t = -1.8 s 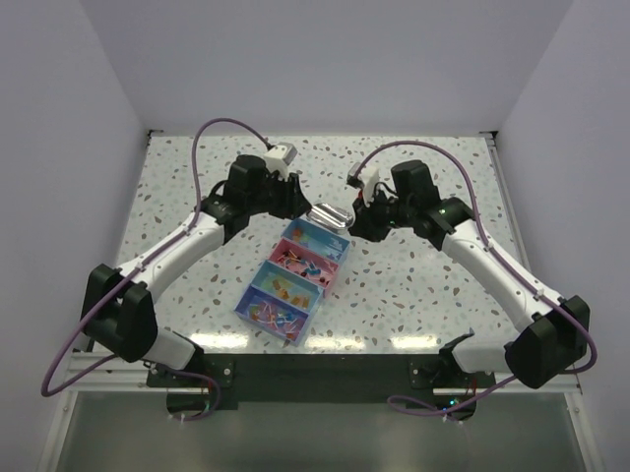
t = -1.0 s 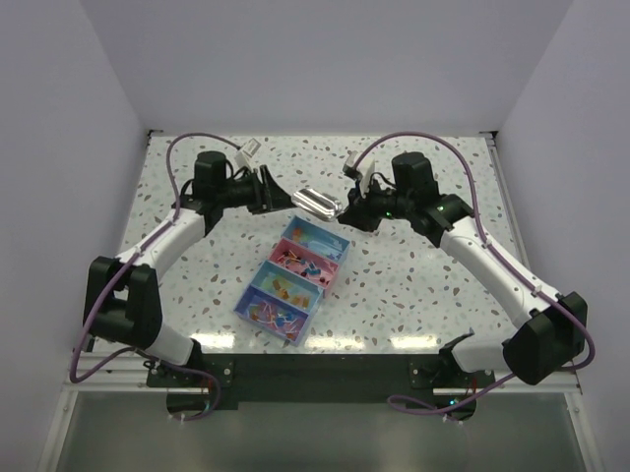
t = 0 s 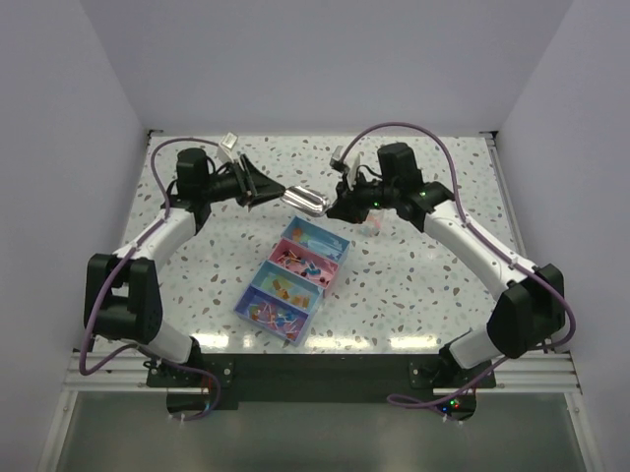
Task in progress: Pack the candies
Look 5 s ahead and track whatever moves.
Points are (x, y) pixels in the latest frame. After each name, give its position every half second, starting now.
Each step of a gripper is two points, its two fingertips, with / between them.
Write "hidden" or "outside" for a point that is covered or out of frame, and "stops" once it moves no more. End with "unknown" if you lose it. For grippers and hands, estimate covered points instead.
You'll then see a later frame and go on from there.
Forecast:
metal scoop: (314, 204) (311, 202) (312, 200) (312, 207) (313, 208) (313, 208) (313, 208) (313, 209) (314, 210) (316, 211) (328, 213)
robot's left gripper: (280, 194)/(285, 188) (285, 190)/(285, 190) (285, 190)/(285, 190) (284, 197)/(284, 197) (283, 198)/(283, 198) (283, 199)/(283, 199) (283, 198)/(283, 198) (283, 199)/(283, 199) (283, 199)/(283, 199) (285, 205)/(285, 205) (275, 211)/(284, 203)
robot's right gripper: (327, 214)/(329, 212) (323, 212)/(324, 210) (322, 213)/(325, 207) (327, 213)/(331, 204) (329, 218)/(333, 209) (331, 219)/(334, 212) (336, 220)/(339, 214) (333, 222)/(336, 216) (332, 220)/(333, 217) (333, 216)/(334, 213) (347, 214)/(349, 211)

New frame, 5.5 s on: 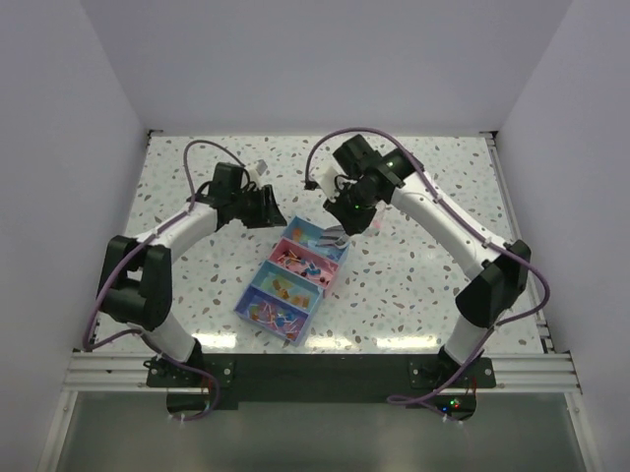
metal scoop: (336, 234) (339, 239) (342, 244) (345, 249) (348, 254) (342, 252) (337, 252) (331, 249) (326, 245) (322, 241) (324, 240)
robot's left gripper: (274, 224)/(285, 222) (278, 229)/(284, 228) (285, 230)/(289, 230) (291, 232)/(296, 232) (294, 233)/(299, 233) (295, 233)/(299, 233) (295, 234)/(300, 234) (295, 235)/(298, 235) (291, 233)/(293, 233) (285, 234)/(287, 233) (275, 226)/(281, 226)
robot's right gripper: (350, 232)/(351, 229) (347, 231)/(349, 228) (351, 240)/(353, 237) (356, 246)/(358, 243) (354, 247)/(355, 244) (357, 259)/(359, 256) (346, 257)/(348, 254) (344, 265)/(347, 263) (338, 256)/(340, 254) (334, 247)/(337, 245) (337, 250)/(339, 248)

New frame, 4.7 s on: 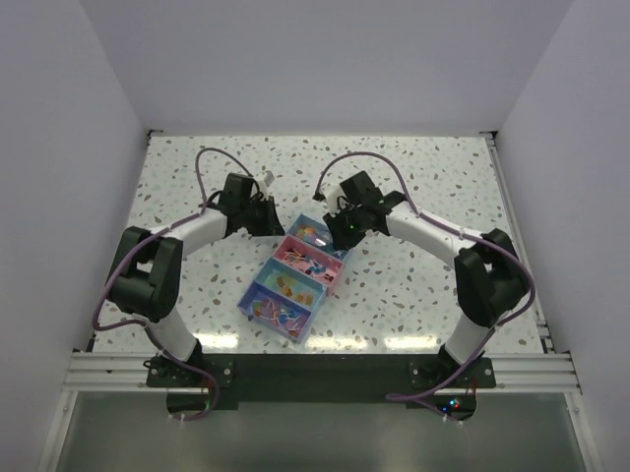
metal scoop: (322, 240) (324, 239) (325, 237) (326, 235) (329, 227) (334, 213) (362, 208) (379, 210) (387, 214) stops
robot's left gripper: (281, 232)/(284, 232) (274, 224)/(281, 223) (269, 218)/(277, 218) (262, 209)/(272, 209) (256, 207)/(269, 207) (233, 211)/(262, 212) (207, 211)/(242, 212) (199, 207)/(235, 210) stops
robot's right gripper: (336, 246)/(338, 244) (335, 249)/(337, 246) (334, 239)/(336, 237) (340, 244)/(342, 241) (339, 239)/(341, 236) (345, 225)/(348, 222) (377, 219)/(380, 216) (400, 220)/(403, 217) (405, 225)/(408, 222) (407, 220)/(410, 217) (402, 220)/(404, 217)

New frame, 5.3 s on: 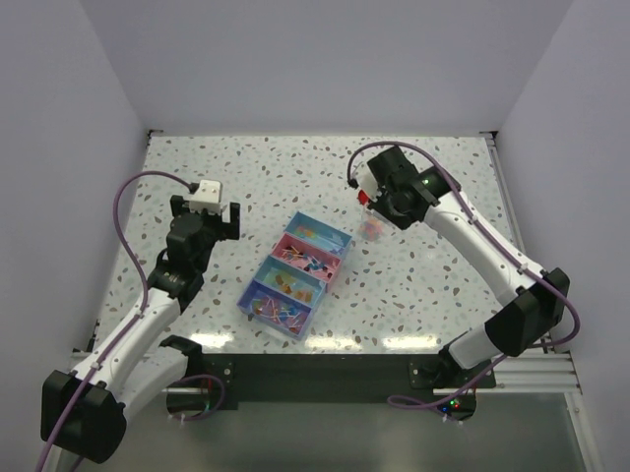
metal scoop: (381, 214) (375, 214) (366, 209) (343, 232) (330, 244) (327, 257) (322, 261) (316, 261) (311, 260) (307, 259) (306, 256)
robot's left gripper: (197, 205)/(233, 210) (198, 207)/(235, 212) (215, 209)/(249, 217) (249, 229)/(271, 237) (262, 237)/(277, 243) (269, 242)/(280, 247) (275, 246)/(279, 248) stops
robot's right gripper: (402, 219)/(405, 215) (401, 216)/(403, 212) (388, 213)/(390, 210) (358, 237)/(360, 234) (341, 245)/(344, 242) (344, 259)/(346, 256) (340, 263)/(342, 260) (332, 262)/(334, 259) (327, 265)/(329, 262) (322, 271)/(324, 268) (316, 265)/(318, 263)

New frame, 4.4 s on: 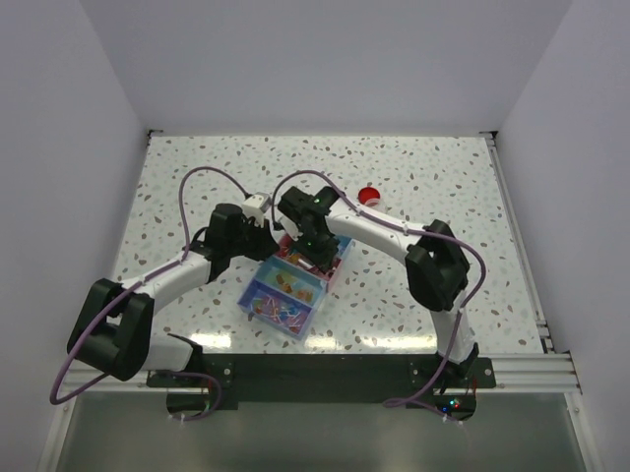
robot's right gripper: (323, 270)/(325, 268) (317, 267)/(319, 265) (312, 260)/(314, 259) (311, 253)/(313, 252) (310, 249)/(312, 247) (312, 254)/(314, 252) (319, 266)/(323, 261) (322, 271)/(327, 264) (324, 270)/(325, 268) (319, 270)/(320, 268) (316, 267)/(317, 265)

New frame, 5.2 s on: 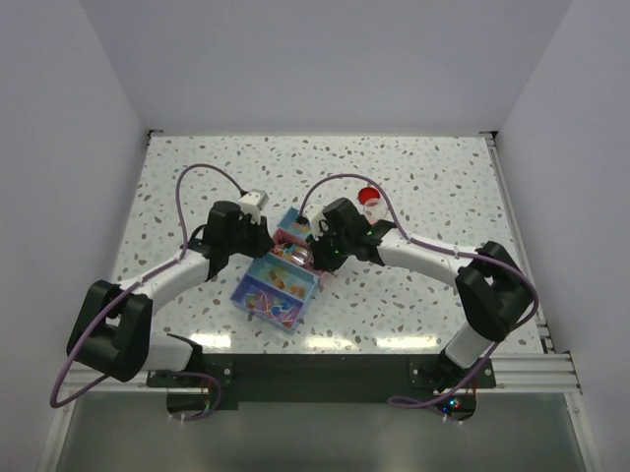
metal scoop: (303, 256) (301, 256) (301, 256) (300, 255) (300, 254) (299, 253) (300, 253) (300, 250) (303, 241) (326, 229) (365, 213)
robot's left gripper: (270, 242)/(274, 244) (260, 227)/(278, 233) (250, 219)/(275, 225) (238, 213)/(266, 215) (234, 213)/(262, 214) (234, 212)/(262, 214) (237, 213)/(264, 215) (233, 208)/(261, 210) (225, 202)/(254, 203) (214, 200)/(245, 201) (199, 203)/(235, 202)
robot's right gripper: (315, 266)/(317, 264) (314, 266)/(316, 264) (314, 266)/(315, 264) (315, 265)/(316, 263) (315, 262)/(316, 260) (315, 263)/(317, 261) (315, 261)/(316, 259) (318, 259)/(320, 256) (321, 254)/(323, 252) (343, 236)/(345, 234) (385, 228)/(387, 226)

